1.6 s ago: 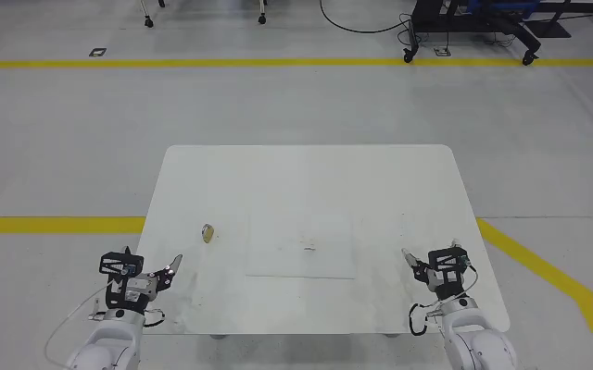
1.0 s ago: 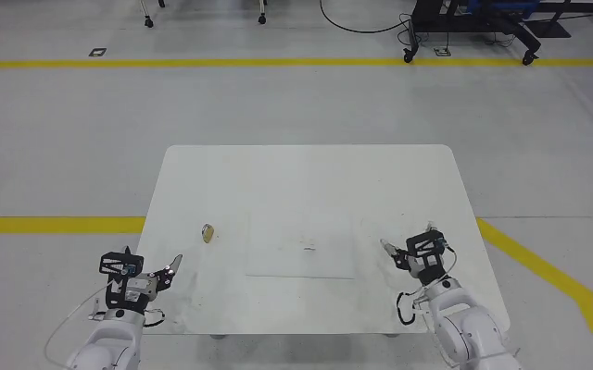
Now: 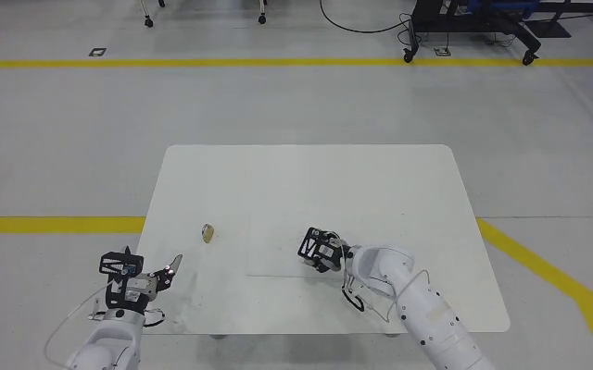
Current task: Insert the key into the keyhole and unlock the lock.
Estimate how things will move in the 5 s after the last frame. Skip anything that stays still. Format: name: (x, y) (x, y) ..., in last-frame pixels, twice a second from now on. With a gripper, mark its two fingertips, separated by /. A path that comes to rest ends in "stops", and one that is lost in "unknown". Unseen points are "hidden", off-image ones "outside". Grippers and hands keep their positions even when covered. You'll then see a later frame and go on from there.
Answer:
small silver key: hidden hidden (342, 218) (340, 221) (342, 217) (335, 221) (324, 229) (318, 233) (313, 234) (310, 237) (312, 250)
robot's left gripper: (124, 249)/(184, 258) (124, 249)/(184, 258) (124, 249)/(184, 258) (124, 249)/(184, 258) (235, 232)/(270, 261) (266, 243)/(286, 265) (299, 238)/(315, 247) (315, 236)/(322, 239) (317, 237)/(317, 237) (310, 250)/(310, 250) (313, 273)/(313, 274)
robot's right gripper: (300, 265)/(316, 230) (307, 236)/(307, 236) (333, 212)/(334, 211) (341, 212)/(341, 212) (338, 210)/(338, 210) (343, 208)/(343, 208) (322, 220)/(322, 220) (319, 222)/(319, 221) (316, 224)/(316, 224) (321, 239)/(321, 239) (320, 261)/(322, 256)

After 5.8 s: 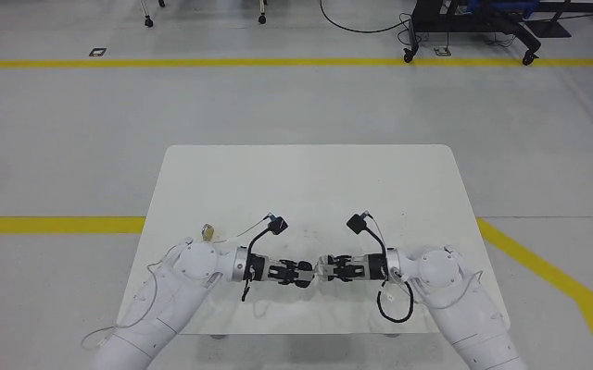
small silver key: (315, 270) (313, 264) (332, 216) (337, 204) (337, 204) (337, 204) (337, 204) (331, 200) (325, 196) (319, 197) (312, 216)
brass padlock: (208, 233) (208, 233) (208, 233) (208, 233) (208, 233) (208, 233) (209, 234) (236, 233) (262, 232) (285, 231) (294, 227)
robot's left gripper: (314, 275)/(315, 275) (301, 261)/(309, 266) (253, 245)/(272, 268) (181, 256)/(225, 276) (193, 242)/(218, 251) (194, 232)/(213, 239) (207, 228)/(213, 230) (222, 219)/(223, 219) (267, 226)/(268, 226) (288, 221)/(288, 221) (301, 217)/(301, 217)
robot's right gripper: (315, 270)/(315, 270) (315, 271)/(315, 270) (338, 208)/(338, 208) (339, 207)/(339, 207) (339, 207)/(339, 207) (339, 207)/(339, 207) (339, 207)/(339, 207) (339, 207)/(339, 207) (339, 207)/(339, 207) (319, 194)/(319, 195) (308, 215)/(308, 215)

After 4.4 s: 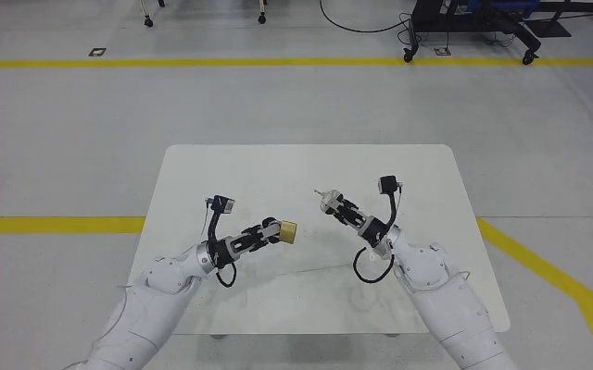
small silver key: (321, 193) (314, 212) (319, 212) (339, 189) (336, 188) (331, 189) (323, 197) stops
brass padlock: (283, 231) (292, 228) (293, 222) (283, 215) (288, 194) (293, 179) (303, 182) (309, 184) stops
robot's left gripper: (282, 225)/(282, 225) (300, 218)/(300, 218) (301, 213)/(301, 213) (291, 205)/(291, 205) (291, 190)/(291, 190) (297, 169)/(297, 169) (305, 176)/(305, 175) (310, 174)/(309, 174) (309, 176)/(309, 176) stops
robot's right gripper: (322, 196)/(322, 196) (311, 206)/(311, 206) (321, 217)/(321, 217) (342, 192)/(342, 192) (342, 188)/(342, 188) (331, 192)/(331, 192) (318, 202)/(319, 203) (322, 203)/(322, 203) (323, 199)/(323, 200) stops

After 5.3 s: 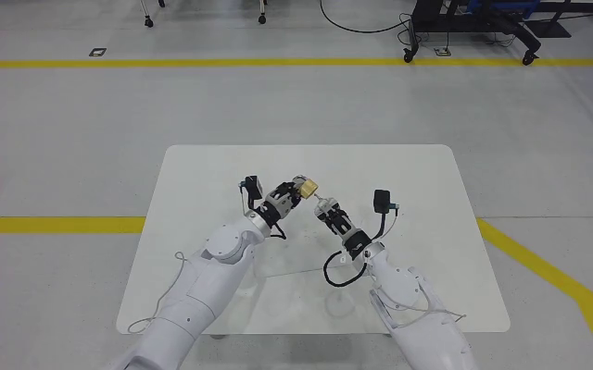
robot's left gripper: (307, 177)/(307, 177) (309, 178)/(309, 178) (310, 181)/(310, 181) (309, 180)/(309, 180) (308, 179)/(308, 179) (300, 177)/(300, 177) (294, 174)/(294, 173) (302, 175)/(302, 174) (304, 174)/(304, 174) stops
robot's right gripper: (319, 200)/(319, 200) (317, 200)/(317, 201) (316, 201)/(316, 201) (314, 197)/(320, 205) (316, 201)/(317, 201) (314, 196)/(318, 202) (323, 190)/(320, 213) (324, 196)/(315, 212) (318, 199)/(312, 211) (317, 198)/(314, 205) (314, 200)/(313, 201)

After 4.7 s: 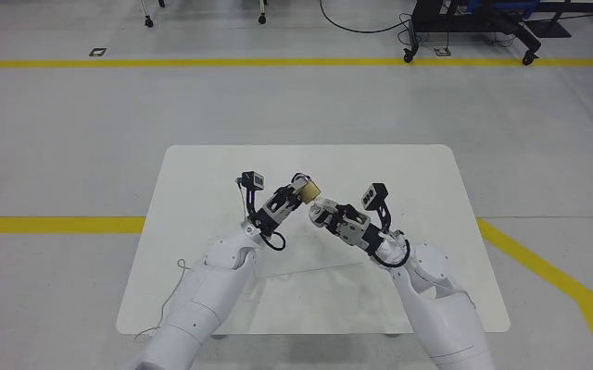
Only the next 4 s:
small silver key: (316, 201) (315, 201) (314, 201) (312, 214) (310, 228) (308, 241) (303, 242) stops
brass padlock: (307, 189) (306, 190) (304, 191) (303, 205) (301, 219) (300, 233) (294, 234) stops
robot's left gripper: (309, 176)/(309, 176) (308, 176)/(308, 176) (304, 179)/(304, 179) (302, 187)/(302, 187) (300, 197)/(300, 197) (297, 224)/(298, 224) (266, 217)/(293, 218) (242, 199)/(260, 193) (229, 191)/(245, 184)
robot's right gripper: (316, 197)/(312, 205) (314, 200)/(314, 201) (320, 201)/(319, 202) (320, 206)/(320, 207) (350, 179)/(332, 203) (386, 164)/(344, 206) stops

